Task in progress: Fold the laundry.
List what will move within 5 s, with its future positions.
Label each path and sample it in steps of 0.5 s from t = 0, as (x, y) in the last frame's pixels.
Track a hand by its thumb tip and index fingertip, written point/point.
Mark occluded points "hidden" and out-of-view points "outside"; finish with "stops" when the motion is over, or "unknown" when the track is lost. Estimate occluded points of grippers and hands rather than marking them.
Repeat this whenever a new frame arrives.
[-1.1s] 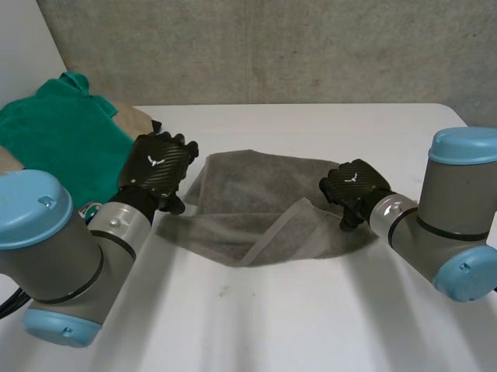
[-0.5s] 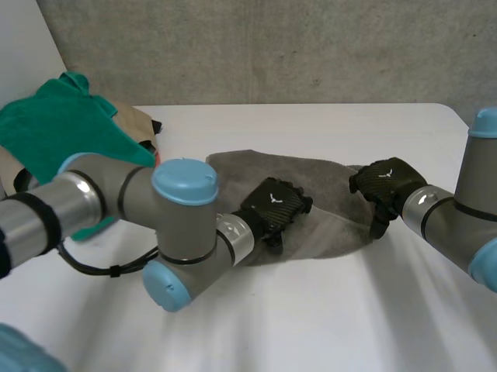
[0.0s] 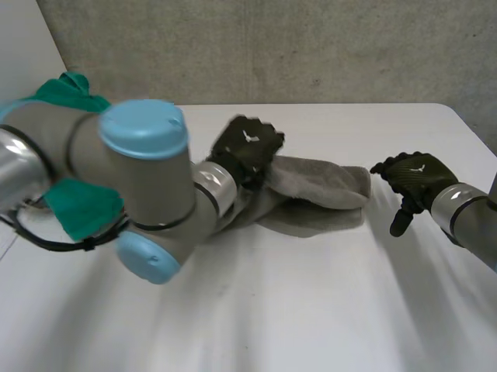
gray towel: (273, 195) (245, 175) (230, 160) (226, 149) (263, 142) (251, 46) (252, 79) (257, 144) (260, 194) (262, 188) (265, 185)
left robot hand: (259, 183)/(273, 160) (209, 110)/(223, 86) (169, 68)/(182, 45) (137, 46)/(147, 25) (120, 107)/(129, 85) (104, 29)/(112, 16) (122, 84)/(131, 70) (149, 171)/(160, 154) (167, 238)/(179, 219) (149, 218)/(161, 201) (133, 198)/(145, 183)
right robot hand: (396, 232)/(373, 170) (350, 212)/(333, 152) (347, 193)/(333, 147) (372, 174)/(360, 150) (417, 88)/(403, 72) (409, 24)/(402, 13) (392, 77)/(383, 63) (373, 160)/(359, 140) (363, 224)/(346, 200) (389, 215)/(375, 195) (415, 205)/(405, 189)

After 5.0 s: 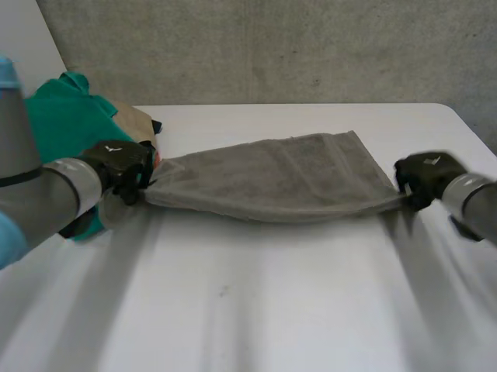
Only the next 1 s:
gray towel: (264, 182) (282, 223) (269, 43)
left robot hand: (133, 199)/(144, 184) (137, 186)/(146, 171) outside
right robot hand: (412, 206)/(402, 191) (451, 187)/(433, 172) outside

